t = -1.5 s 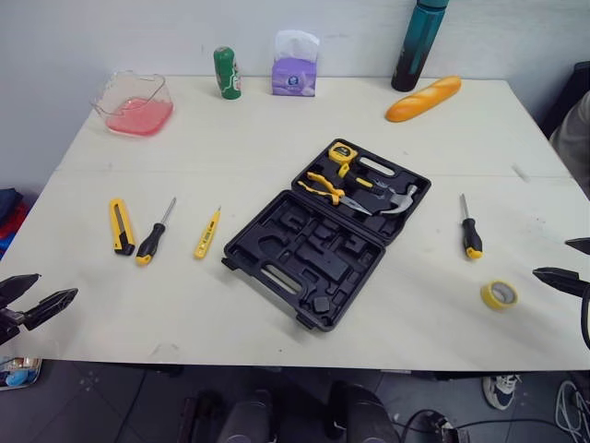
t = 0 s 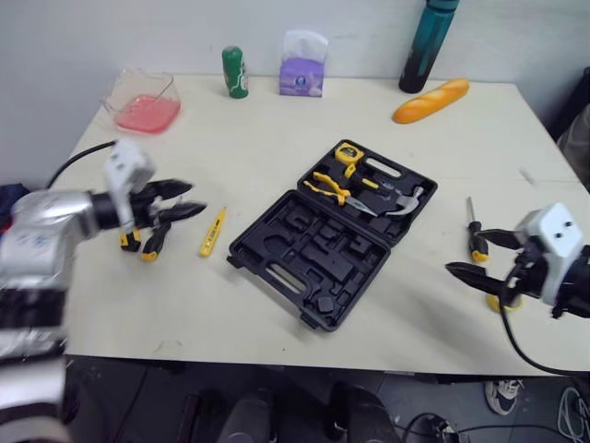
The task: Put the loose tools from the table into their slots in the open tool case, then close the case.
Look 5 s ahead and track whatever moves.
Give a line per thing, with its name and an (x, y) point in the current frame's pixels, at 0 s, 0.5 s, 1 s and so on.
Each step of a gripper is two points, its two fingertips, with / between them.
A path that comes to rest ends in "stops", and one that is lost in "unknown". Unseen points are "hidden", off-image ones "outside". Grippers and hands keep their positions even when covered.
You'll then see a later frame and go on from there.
black tool case: (332, 237) (330, 243) (329, 249) (331, 254) (336, 258) (342, 261) (343, 262) (345, 263) (344, 263) stops
black and yellow screwdriver: (159, 233) hidden hidden hidden hidden (147, 235) (146, 236) (150, 235) (149, 236) (143, 238) (144, 237)
black and yellow screwdriver: (476, 234) (474, 232) (473, 230) (472, 230) (469, 229) (465, 227) (461, 226) (465, 228) (464, 227) stops
yellow voltage tester pen: (213, 234) (210, 234) (208, 234) (208, 232) (207, 232) (205, 232) (202, 232) (204, 232) (202, 234) stops
yellow utility knife: (127, 224) (124, 224) (120, 224) (121, 223) (119, 224) (114, 227) (111, 228) (116, 226) (114, 228) (107, 230) (110, 229)
yellow tape roll: (504, 298) hidden hidden (501, 295) (498, 294) (492, 291) (490, 289) (494, 291) (493, 290) (489, 287) (489, 288)
left gripper: (194, 186)/(207, 206) (227, 199)/(235, 213) (260, 213)/(262, 221) (278, 218)/(277, 223) (280, 223)/(279, 228) (279, 233)/(279, 240) (251, 242)/(256, 253) (105, 273)/(131, 285) (24, 289)/(62, 299) (95, 250)/(132, 260) (128, 243)/(166, 251)
right gripper: (473, 234)/(445, 266) (443, 240)/(426, 262) (413, 247)/(407, 257) (404, 251)/(402, 257) (406, 249)/(404, 255) (404, 243)/(403, 248) (421, 244)/(419, 250) (525, 247)/(503, 266) (588, 246)/(557, 272) (463, 187)/(441, 225) (339, 197)/(327, 245)

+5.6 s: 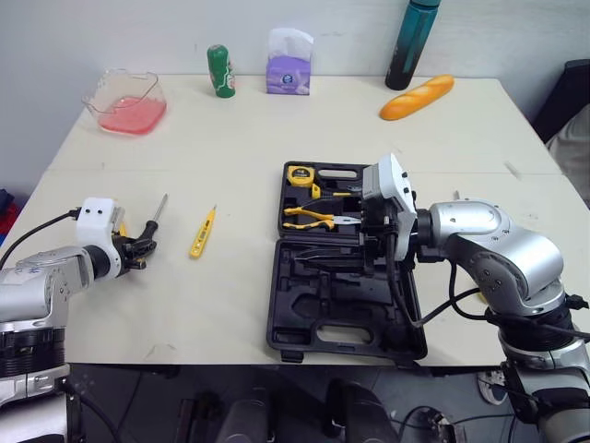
black and yellow screwdriver: (147, 232) (242, 212) (324, 256) (325, 255) (326, 254) (327, 253) (328, 253) (327, 255) (319, 256) (315, 253) (315, 253)
left gripper: (138, 241)/(156, 245) (234, 208)/(240, 224) (324, 251)/(328, 258) (329, 241)/(332, 253) (334, 230)/(337, 249) (337, 233)/(338, 249) (336, 247)/(337, 252) (337, 250)/(338, 255) (286, 238)/(295, 257) (111, 259)/(141, 276) (83, 251)/(115, 267)
right gripper: (301, 207)/(294, 258) (369, 213)/(358, 261) (434, 234)/(412, 272) (433, 239)/(410, 277) (431, 244)/(408, 282) (430, 247)/(406, 285) (430, 246)/(406, 284) (432, 248)/(408, 286) (479, 262)/(451, 294) outside outside

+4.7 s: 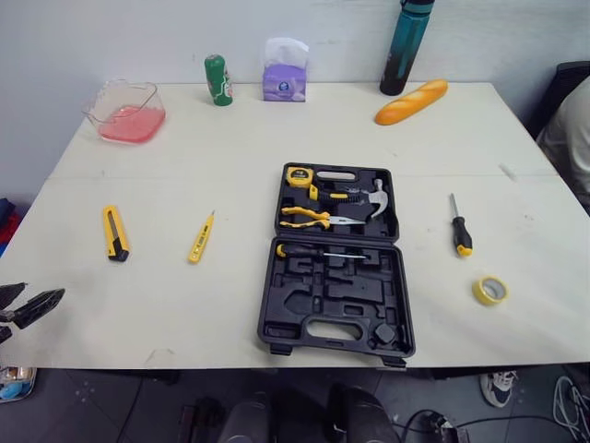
black and yellow screwdriver: (460, 229) (460, 229) (456, 227) (452, 224) (436, 229) (397, 241) (358, 253) (358, 266) (352, 266) stops
yellow utility knife: (115, 234) hidden hidden hidden (102, 239) (102, 238) (102, 237) (99, 238) (101, 236) stops
left gripper: (27, 283)/(65, 290) (121, 230)/(148, 252) (242, 185)/(257, 227) (323, 179)/(326, 228) (329, 194)/(326, 242) (300, 217)/(298, 264) (271, 239)/(271, 285) (271, 244)/(269, 291) (274, 247)/(273, 293) (283, 238)/(282, 283) (294, 232)/(294, 280)
right gripper: outside outside (510, 224)/(472, 231) (471, 230)/(440, 231) (449, 234)/(423, 237) (407, 241)/(392, 252) (366, 249)/(362, 266) (357, 258)/(353, 271) (343, 259)/(339, 273) (346, 223)/(338, 266) (337, 258)/(336, 264)

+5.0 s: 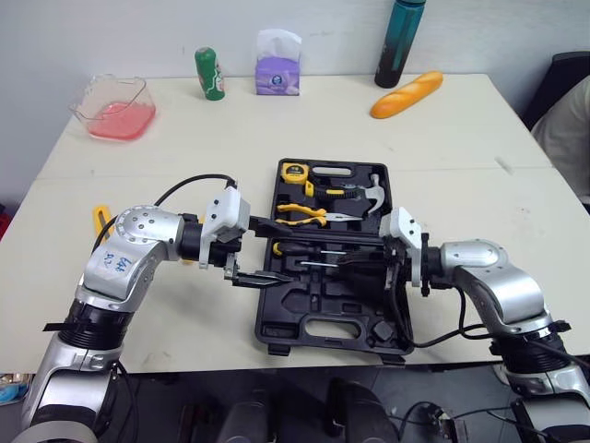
yellow voltage tester pen: (195, 239) hidden hidden (199, 238) (197, 239) (200, 238) (202, 238) (228, 247) (270, 263) (312, 279) (310, 277)
left gripper: (294, 232)/(294, 280) (297, 236)/(297, 283) (142, 269)/(163, 293) (36, 288)/(74, 294) (124, 253)/(162, 265) (174, 246)/(210, 252) (189, 245)/(222, 245) (218, 250)/(242, 253) (262, 260)/(274, 268) (306, 270)/(306, 282) (307, 261)/(306, 283)
right gripper: (337, 258)/(336, 264) (344, 264)/(343, 270) (480, 264)/(463, 283) (573, 257)/(544, 285) (474, 224)/(447, 258) (367, 221)/(350, 270) (343, 220)/(330, 272) (351, 230)/(339, 280) (364, 251)/(353, 300) (376, 271)/(367, 319) (377, 272)/(367, 319)

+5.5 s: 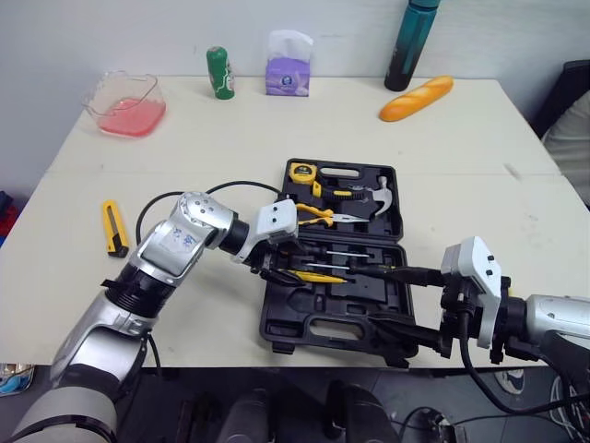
yellow utility knife: (115, 229) (119, 227) (122, 226) (118, 228) (116, 231) (111, 234) (110, 233) (111, 232) (119, 230) (257, 241) (315, 276)
left gripper: (307, 251)/(306, 283) (316, 262)/(315, 279) (321, 270)/(320, 276) (280, 244)/(287, 261) (62, 281)/(94, 283) (55, 265)/(94, 253) (80, 242)/(119, 236) (98, 228)/(130, 229) (110, 230)/(131, 232) (249, 234)/(255, 250) (308, 261)/(309, 285)
right gripper: (378, 272)/(367, 318) (379, 270)/(366, 316) (384, 268)/(368, 312) (433, 264)/(409, 299) (565, 273)/(551, 301) (498, 223)/(472, 254) (390, 208)/(371, 250) (306, 204)/(297, 254) (313, 198)/(304, 247) (378, 251)/(367, 297) (414, 283)/(397, 326)

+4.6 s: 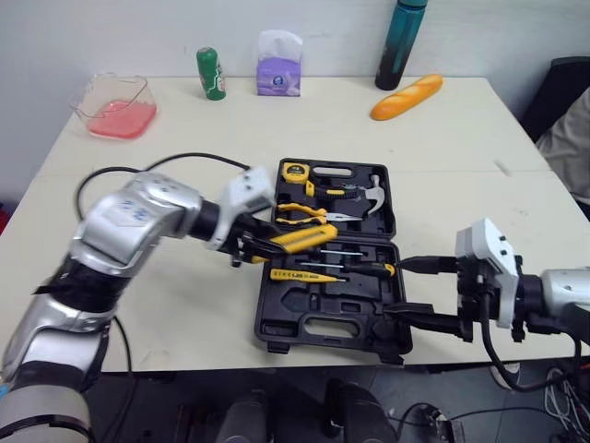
yellow utility knife: (290, 244) (321, 285) (335, 302) (337, 303) (337, 303) (336, 305) (332, 305) stops
left gripper: (283, 234)/(286, 254) (315, 268)/(315, 293) (330, 284)/(329, 311) (333, 285)/(332, 302) (332, 290)/(331, 296) (327, 300)/(325, 307) (228, 242)/(241, 263) (182, 223)/(201, 249) (237, 227)/(248, 266) (347, 237)/(342, 296) (355, 235)/(350, 295)
right gripper: (395, 265)/(383, 309) (419, 287)/(401, 330) (428, 293)/(407, 335) (421, 291)/(402, 333) (413, 291)/(395, 334) (416, 284)/(395, 325) (539, 293)/(504, 320) (576, 286)/(540, 313) (547, 284)/(523, 310) (493, 287)/(488, 312) (487, 286)/(481, 309)

